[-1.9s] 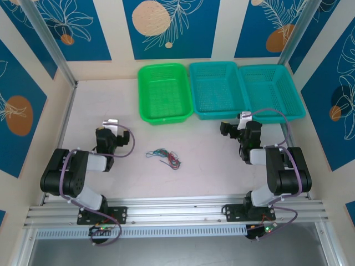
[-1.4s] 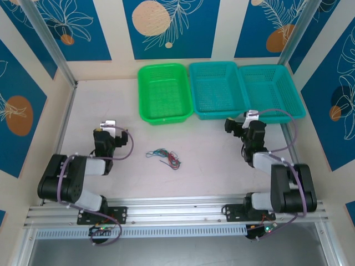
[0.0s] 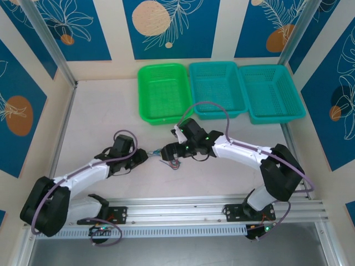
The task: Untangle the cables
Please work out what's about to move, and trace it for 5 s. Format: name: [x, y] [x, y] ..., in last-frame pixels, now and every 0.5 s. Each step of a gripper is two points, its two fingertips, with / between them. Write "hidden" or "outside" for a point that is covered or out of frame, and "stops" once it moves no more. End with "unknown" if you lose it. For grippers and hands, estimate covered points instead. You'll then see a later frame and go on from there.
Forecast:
red cable: [171, 160] [172, 160] [173, 159] [176, 157] [182, 154] [177, 158] [175, 160] stops
red cable: [172, 161] [173, 160] [174, 160] [177, 158] [183, 155] [179, 160] [176, 161] [176, 162] [175, 163] [175, 163] [173, 165]
green cable: [171, 158] [172, 158] [173, 158] [176, 156] [182, 152] [177, 157] [175, 159] [175, 160] [175, 161] [174, 163] [172, 166]
green cable: [161, 153] [162, 153] [163, 152] [167, 150] [174, 144] [170, 150] [168, 152] [168, 153] [168, 154] [171, 158] [171, 163]
blue cable: [158, 154] [159, 153] [160, 153] [163, 150] [169, 143] [165, 150] [164, 152] [165, 153] [166, 154] [170, 158] [171, 163]
blue cable: [164, 155] [165, 155] [166, 154] [169, 152] [175, 147] [171, 153] [170, 155] [170, 156] [171, 157] [172, 161] [172, 165]
robot's left gripper: [141, 159]/[146, 156] [144, 153]/[147, 152] [147, 153]/[147, 153] [147, 151]/[147, 151] [138, 147]/[139, 146] [153, 148]/[156, 147] [152, 150]/[156, 148] [150, 141]/[159, 142] [156, 150]/[165, 152] [160, 145]/[172, 151] [179, 140]/[186, 152]
robot's right gripper: [163, 156]/[178, 152] [162, 157]/[176, 154] [162, 157]/[176, 154] [173, 155]/[177, 154] [183, 151]/[185, 151] [178, 157]/[179, 157] [174, 158]/[176, 158] [172, 154]/[180, 153] [173, 156]/[184, 155] [177, 153]/[177, 153] [175, 145]/[175, 145]

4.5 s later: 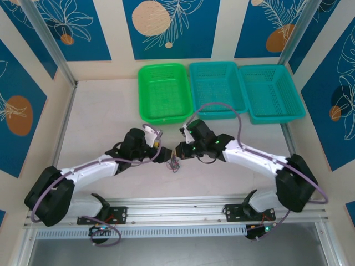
red cable: [174, 160] [174, 158] [173, 151] [172, 145] [160, 132] [158, 131] [167, 142] [174, 150] [176, 149] [172, 138] [160, 113]
red cable: [175, 163] [173, 165] [172, 158] [171, 152] [171, 147] [176, 143] [183, 140] [189, 138] [190, 139] [190, 141] [192, 144]
green cable: [174, 163] [172, 166] [172, 159] [171, 153] [170, 147] [174, 142] [181, 138] [187, 136] [188, 137] [189, 139] [191, 142]
green cable: [171, 158] [171, 163] [171, 158] [170, 153] [168, 146] [171, 139] [177, 135] [182, 132] [183, 134] [186, 136] [189, 138]
blue cable: [170, 158] [171, 163] [171, 158] [169, 154] [167, 148] [170, 143] [176, 139] [181, 137] [182, 138] [184, 140] [187, 143]
blue cable: [172, 161] [172, 165] [172, 159] [170, 154] [169, 149] [172, 145] [178, 142] [183, 139] [184, 141] [186, 143] [189, 146]
robot's left gripper: [161, 145]/[172, 151] [179, 140]/[186, 152] [177, 146]/[177, 147] [178, 135]/[178, 135] [162, 126]/[162, 126] [131, 119]/[131, 119] [134, 149]/[144, 147] [165, 143]/[175, 155] [189, 151]/[194, 158] [170, 128]/[170, 128] [157, 110]/[157, 110]
robot's right gripper: [177, 152]/[177, 152] [175, 144]/[176, 144] [185, 135]/[191, 135] [169, 161]/[180, 151] [158, 140]/[162, 136] [182, 147]/[184, 146] [184, 138]/[185, 137] [188, 139]/[190, 138] [187, 140]/[188, 140] [194, 148]/[198, 147] [195, 149]/[198, 149]

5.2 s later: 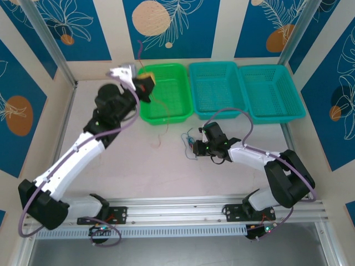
red cable: [156, 103] [155, 68] [167, 103] stops
red cable: [193, 145] [192, 144] [192, 144] [173, 161] [173, 165] [176, 166] [177, 168] [171, 166] stops
green cable: [192, 143] [192, 142] [191, 142] [172, 159] [173, 165] [177, 167] [177, 168] [171, 165] stops
green cable: [190, 139] [190, 137] [189, 137] [167, 155] [169, 162] [173, 165] [171, 165] [165, 162] stops
blue cable: [189, 145] [188, 143] [187, 143] [169, 161] [170, 167] [174, 168] [171, 168] [165, 167] stops
blue cable: [190, 147] [189, 146] [189, 146] [172, 164] [174, 168] [177, 168] [175, 168] [174, 166] stops
robot's left gripper: [152, 75]/[152, 75] [159, 46]/[159, 46] [153, 75]/[167, 74] [153, 114]/[166, 119] [155, 142]/[168, 148] [161, 155]/[168, 156] [166, 157]/[166, 157] [158, 156]/[158, 156] stops
robot's right gripper: [195, 148]/[198, 148] [195, 146]/[197, 146] [195, 146]/[198, 146] [173, 161]/[179, 158] [184, 149]/[192, 148] [187, 167]/[195, 167] [187, 165]/[188, 165] [203, 158]/[203, 158] [194, 160]/[197, 160] [178, 163]/[181, 162] [182, 165]/[186, 163]

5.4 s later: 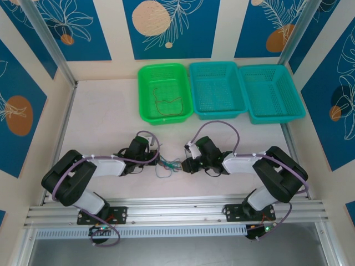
red cable: [173, 166] [170, 163] [168, 160] [170, 158] [171, 157] [171, 155] [173, 151] [172, 146] [172, 147] [173, 150] [168, 149]
green cable: [173, 166] [170, 163] [167, 160] [170, 158] [171, 157] [171, 156] [173, 153] [174, 150] [182, 151] [191, 154] [187, 151]
green cable: [165, 163] [158, 163] [150, 162] [151, 163] [151, 163] [152, 163] [153, 165] [153, 165] [153, 165] [159, 172] [159, 172]
blue cable: [165, 167] [158, 167] [150, 166] [151, 166] [151, 166] [152, 166] [154, 167] [154, 168] [155, 167] [159, 173] [159, 173]
blue cable: [173, 166] [165, 166] [157, 166] [158, 166] [159, 166] [159, 166] [160, 167] [161, 167] [163, 165] [170, 170] [169, 172]
robot's left gripper: [158, 156]/[158, 156] [153, 154]/[153, 154] [138, 155]/[140, 155] [143, 140]/[155, 142] [167, 156]/[172, 158] [173, 160]/[173, 160] [174, 154]/[174, 154] [176, 148]/[176, 148] [161, 143]/[161, 143] [147, 146]/[147, 146] [148, 146]/[148, 146]
robot's right gripper: [182, 166]/[184, 165] [185, 162]/[185, 161] [201, 156]/[201, 156] [189, 155]/[191, 155] [182, 158]/[186, 159] [176, 156]/[183, 158] [178, 162]/[183, 164] [176, 156]/[177, 157] [191, 158]/[191, 158] [215, 157]/[215, 157] [199, 151]/[207, 153]

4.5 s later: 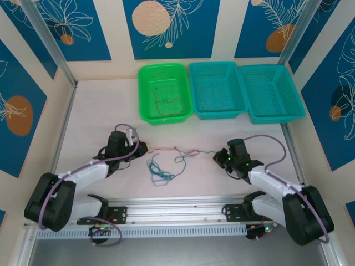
red cable: [173, 150] [168, 149] [162, 140] [158, 116] [160, 99] [164, 96] [166, 101] stops
green cable: [191, 154] [187, 151] [183, 150] [179, 153] [177, 155] [177, 155] [177, 155] [177, 155] [179, 155] [186, 145] [203, 117]
robot's left gripper: [148, 147]/[148, 147] [148, 146]/[148, 146] [147, 137]/[147, 137] [142, 112]/[142, 112] [150, 82]/[150, 82] [142, 87]/[157, 84] [145, 121]/[160, 122] [143, 155]/[158, 156] [147, 160]/[155, 160] [143, 157]/[157, 156] [148, 136]/[163, 141]
robot's right gripper: [215, 157]/[215, 157] [200, 152]/[208, 153] [181, 148]/[190, 147] [199, 153]/[200, 153] [200, 150]/[208, 152] [202, 153]/[210, 155] [189, 156]/[198, 156] [176, 166]/[185, 163] [182, 167]/[182, 167] [185, 154]/[185, 153] [210, 112]/[210, 112]

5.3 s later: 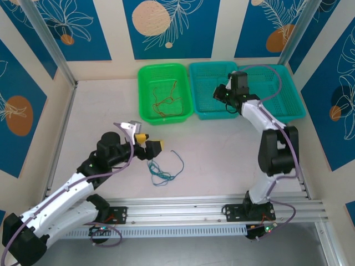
green cable: [159, 171] [159, 171] [159, 171] [159, 171] [164, 168] [167, 163] [169, 154] [183, 146] [193, 144] [188, 145] [187, 147]
blue cable: [159, 173] [159, 173] [159, 173] [159, 173] [163, 169] [166, 164] [166, 157] [164, 150] [161, 149] [159, 155] [159, 155]
blue cable: [170, 171] [170, 171] [170, 171] [170, 171] [174, 170] [176, 168] [178, 164] [176, 164] [173, 166] stops
robot's left gripper: [149, 136]/[162, 141] [138, 143]/[155, 143] [137, 150]/[151, 147] [129, 156]/[141, 153] [130, 156]/[142, 153] [150, 154]/[157, 151] [155, 148]/[155, 148] [144, 153]/[144, 153] [139, 151]/[143, 150] [163, 138]/[172, 140] [177, 139]/[179, 139]
robot's right gripper: [216, 92]/[216, 92] [206, 102]/[212, 104] [169, 151]/[175, 149] [149, 161]/[157, 161] [154, 159]/[154, 159] [159, 150]/[160, 151] [161, 143]/[161, 143] [194, 130]/[194, 130] [205, 132]/[205, 132] [190, 130]/[190, 130] [186, 133]/[186, 133]

